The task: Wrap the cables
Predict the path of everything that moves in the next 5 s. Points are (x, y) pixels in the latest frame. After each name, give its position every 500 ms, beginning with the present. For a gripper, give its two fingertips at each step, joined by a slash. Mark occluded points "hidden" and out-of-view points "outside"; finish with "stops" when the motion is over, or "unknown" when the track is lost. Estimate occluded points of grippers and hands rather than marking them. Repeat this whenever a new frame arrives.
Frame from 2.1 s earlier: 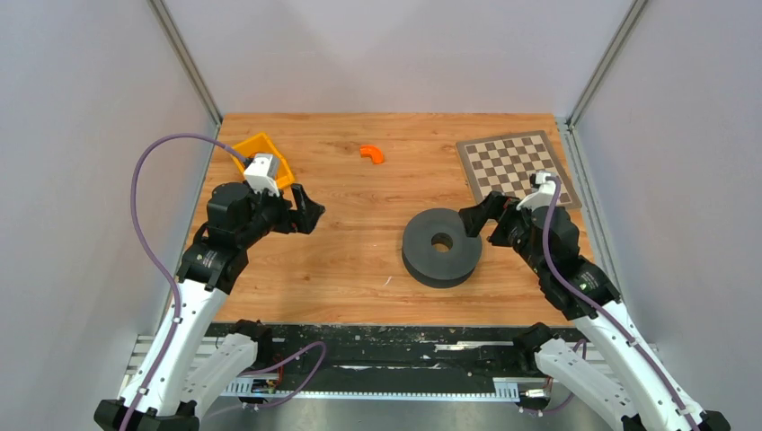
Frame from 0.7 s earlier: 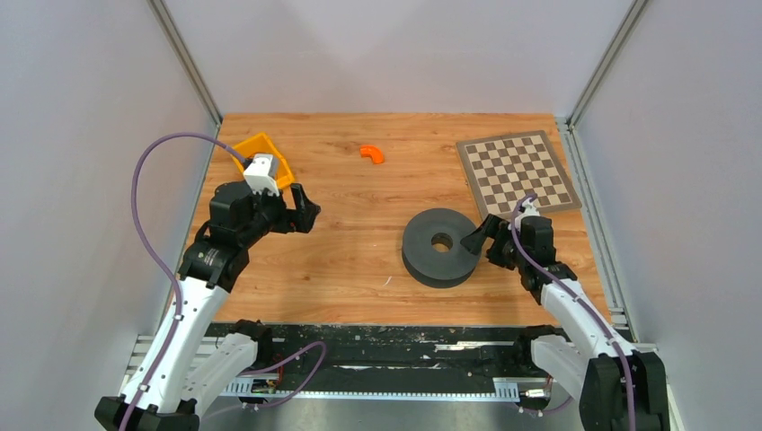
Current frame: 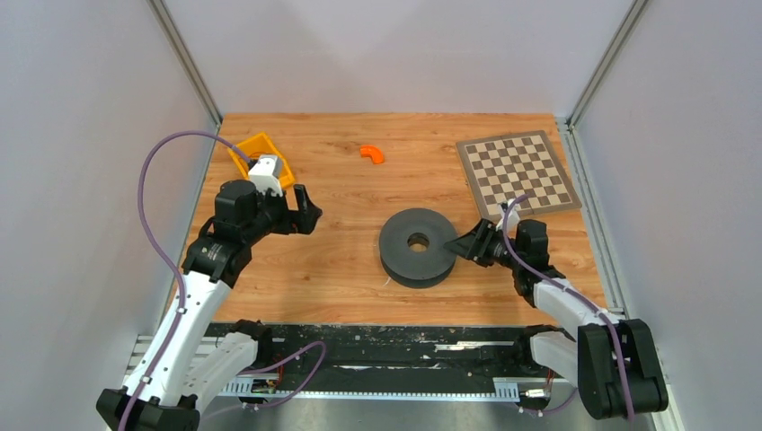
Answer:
robot's left gripper: (289, 208)/(320, 211) (261, 198)/(291, 188) (247, 159)/(259, 151) (262, 163)/(270, 158) (260, 172)/(267, 166) (263, 177)/(271, 170) (265, 176)/(275, 165) (266, 171)/(271, 166) (253, 160)/(259, 154) (250, 165)/(257, 159) (252, 169)/(259, 163)
robot's right gripper: (444, 244)/(454, 248) (435, 249)/(442, 251) (436, 248)/(442, 249) (440, 241)/(447, 241) (442, 241)/(450, 241) (443, 243)/(451, 243) (443, 241)/(453, 242) (443, 238)/(453, 238) (443, 238)/(453, 238) (443, 236)/(453, 236) (442, 232)/(453, 232)

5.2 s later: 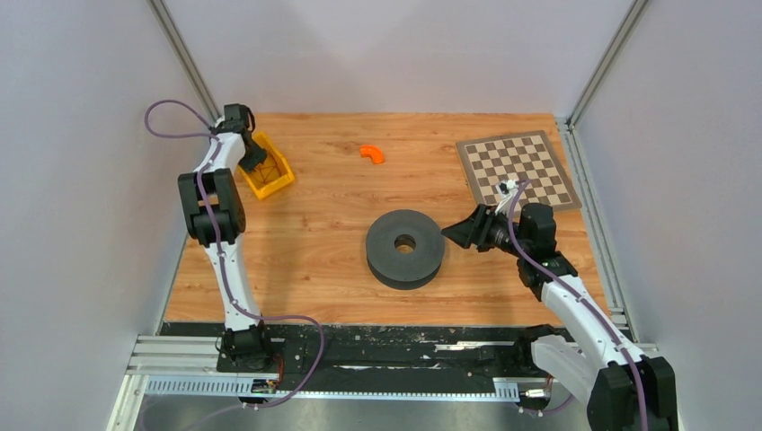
dark grey spool: (405, 249) (405, 249) (405, 249) (405, 249) (405, 249) (405, 249) (403, 248) (404, 235) (396, 224) stops
thin red wire: (263, 169) (264, 169) (262, 143) (265, 125) (297, 183) (323, 230) stops
robot's left gripper: (254, 170)/(260, 164) (260, 169)/(262, 167) (258, 147)/(258, 147) (245, 93)/(245, 93) (295, 146)/(295, 146) (310, 200)/(310, 200) stops
robot's right gripper: (442, 230)/(453, 230) (442, 227)/(453, 227) (444, 225)/(455, 224) (452, 218)/(465, 215) (446, 229)/(465, 229) (434, 245)/(450, 249) (423, 247)/(437, 251) (421, 216)/(422, 216) (387, 212)/(388, 212) (383, 225)/(388, 225) (380, 224)/(388, 224)

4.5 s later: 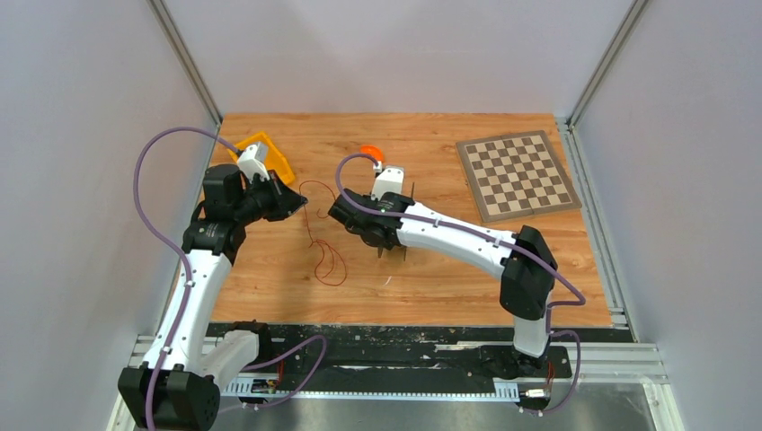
dark grey spool: (394, 223) (394, 226) (395, 228) (395, 229) (395, 229) (395, 229) (396, 232) (396, 235) (396, 242) (396, 251) (393, 262)
thin red wire: (323, 233) (323, 233) (323, 233) (323, 233) (324, 233) (329, 234) (333, 248) (336, 253) (337, 253) (344, 251) (381, 204)
robot's left gripper: (306, 199)/(306, 199) (306, 199)/(306, 199) (305, 199)/(305, 199) (305, 199)/(305, 199) (305, 199)/(305, 199) (319, 198)/(319, 198) (330, 213)/(330, 213) (332, 220)/(332, 220) (332, 225)/(332, 225) (328, 224)/(334, 223) (299, 180)/(321, 178)
robot's right gripper: (383, 223)/(387, 224) (381, 225)/(389, 226) (381, 222)/(385, 222) (382, 221)/(388, 222) (381, 216)/(390, 218) (387, 206)/(397, 200) (372, 261)/(372, 233) (343, 272)/(335, 254) (345, 247)/(337, 237) (343, 234)/(342, 233) (421, 89)/(422, 87)

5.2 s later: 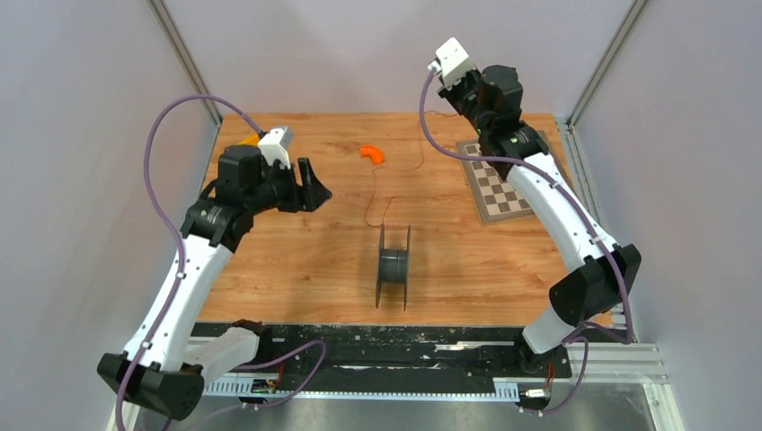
dark grey spool: (393, 267) (392, 281) (383, 282) (367, 248) (367, 242) (370, 244) (368, 248) stops
thin red wire: (405, 171) (424, 188) (420, 210) (418, 209) (410, 210) (398, 207) stops
robot's left gripper: (309, 193)/(331, 194) (355, 247)/(377, 255) (372, 259)/(378, 261) (362, 219)/(362, 219) (357, 212)/(363, 214) (342, 208)/(356, 211) (334, 212)/(350, 216) (349, 229)/(361, 234) (351, 230)/(361, 234) stops
robot's right gripper: (453, 78)/(454, 77) (443, 174)/(444, 173) (449, 205)/(449, 204) (439, 191)/(440, 190) (432, 204)/(433, 203) (377, 235)/(377, 234) (377, 232)/(377, 231) (374, 229)/(374, 228) stops

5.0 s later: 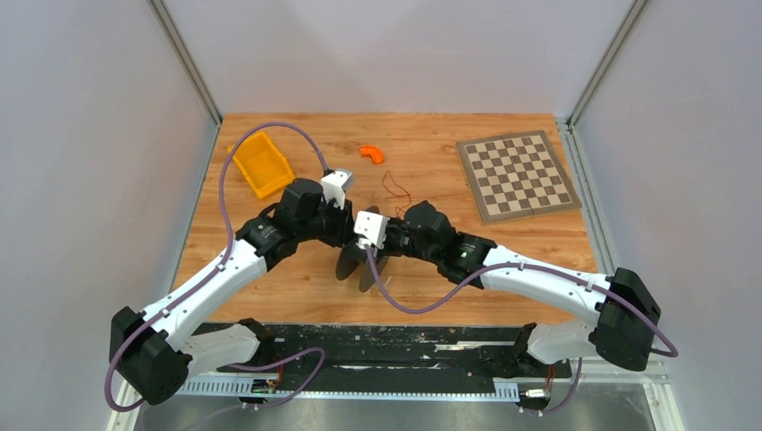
dark grey spool: (364, 249) (367, 255) (362, 249) (356, 243) (354, 242) (352, 243) (350, 245) (351, 248) (351, 251) (325, 243) (320, 240)
thin red wire: (395, 207) (395, 207) (397, 211) (397, 214) (396, 215) (395, 216) (395, 217) (394, 218) (393, 219) (375, 211) (362, 211)
robot's left gripper: (356, 232)/(360, 234) (355, 231)/(355, 231) (350, 230)/(350, 230) (345, 220)/(348, 223) (339, 213)/(348, 221) (339, 213)/(350, 222) (345, 218)/(355, 225) (348, 219)/(352, 222) (350, 221)/(350, 221) (319, 217)/(319, 217) (311, 211)/(311, 211)
robot's right gripper: (369, 230)/(369, 229) (366, 228)/(367, 225) (381, 218)/(382, 217) (385, 211)/(386, 209) (368, 211)/(368, 210) (360, 209)/(360, 208) (357, 208)/(357, 207) (357, 213)/(357, 212) (358, 217)/(358, 208) (383, 212)/(392, 188) (377, 241)/(382, 215)

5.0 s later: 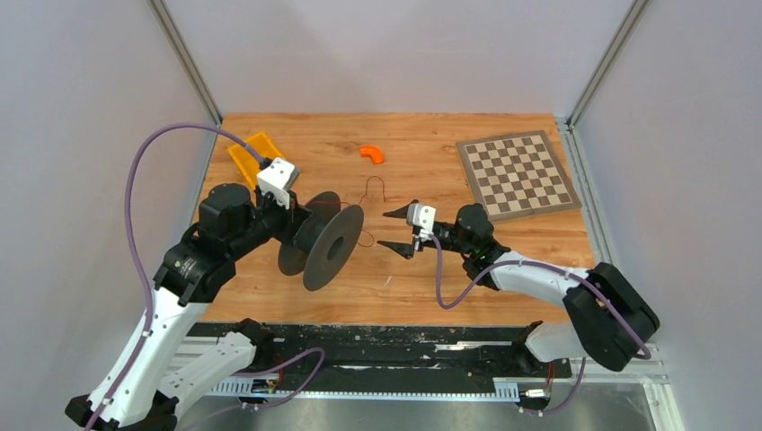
dark grey spool: (320, 240) (320, 242) (319, 243) (315, 236) (304, 223) (299, 195) (301, 185) (306, 196) (310, 224) (323, 245) (330, 251)
thin red wire: (362, 211) (360, 211) (357, 208) (356, 207) (362, 210) (365, 232) (360, 247) (350, 253) (354, 243) (365, 238) (369, 236)
robot's left gripper: (311, 211)/(311, 211) (308, 211)/(308, 211) (306, 212)/(306, 212) (302, 208)/(302, 208) (285, 195)/(285, 195) (266, 165)/(266, 165) (263, 165)/(263, 165) (276, 179)/(276, 179) (293, 200)/(293, 200) (318, 221)/(318, 221) (320, 219)/(320, 219)
robot's right gripper: (377, 240)/(383, 215) (366, 246)/(372, 224) (349, 227)/(355, 211) (352, 238)/(353, 235) (386, 238)/(387, 238) (389, 263)/(390, 262) (367, 298)/(368, 297) (339, 281)/(340, 280) (332, 235)/(332, 234) (353, 207)/(354, 206) (374, 211)/(375, 209)

